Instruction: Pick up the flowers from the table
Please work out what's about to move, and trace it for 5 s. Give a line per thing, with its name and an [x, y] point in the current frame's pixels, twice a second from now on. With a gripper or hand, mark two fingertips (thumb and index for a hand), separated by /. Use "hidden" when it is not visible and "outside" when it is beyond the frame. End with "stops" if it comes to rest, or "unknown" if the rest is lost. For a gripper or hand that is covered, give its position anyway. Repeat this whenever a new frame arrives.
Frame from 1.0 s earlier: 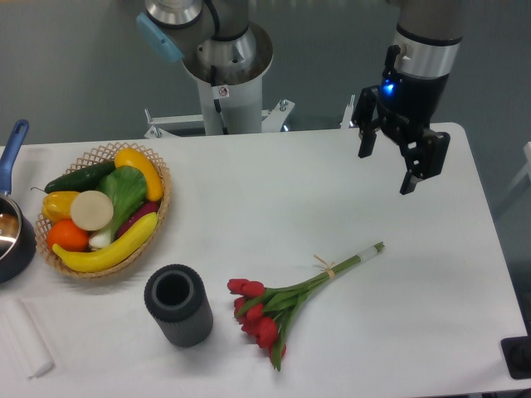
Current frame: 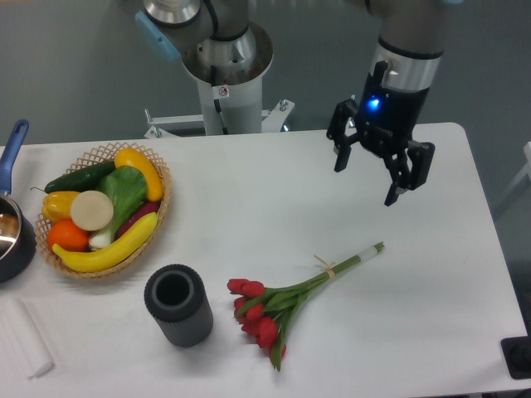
dark grey cylindrical vase: [178, 305] [178, 305] [178, 305] [178, 305] [178, 305] [178, 305] [178, 305] [165, 305] [147, 302] [141, 301] [141, 301]
human hand: outside outside outside outside outside [163, 385]/[218, 341] [161, 365]/[218, 326] [145, 362]/[204, 324] outside outside outside
gripper: [387, 202]/[340, 171] [362, 212]/[312, 184] [344, 234]/[294, 212] [321, 256]/[273, 232] [310, 279]/[272, 247] [316, 289]/[282, 257] [308, 302]/[274, 271] [307, 313]/[273, 284] [305, 314]/[271, 286] [299, 318]/[268, 292] [292, 315]/[272, 297]

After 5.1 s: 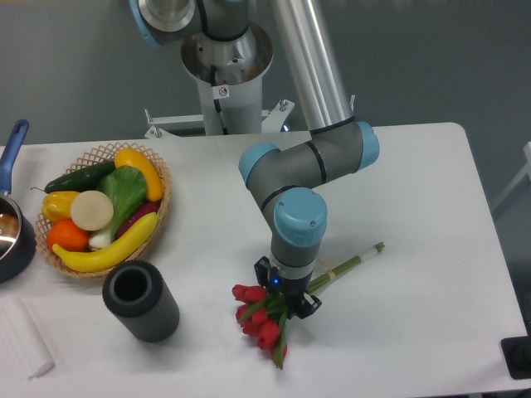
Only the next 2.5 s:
bouquet of red tulips: [296, 302] [300, 301] [293, 303] [274, 289] [267, 269] [279, 254]
gripper: [292, 314]/[273, 298] [298, 310]/[281, 297] [304, 307]/[285, 293] [293, 292]/[270, 278] [290, 276]/[262, 260] [300, 266]/[271, 249]

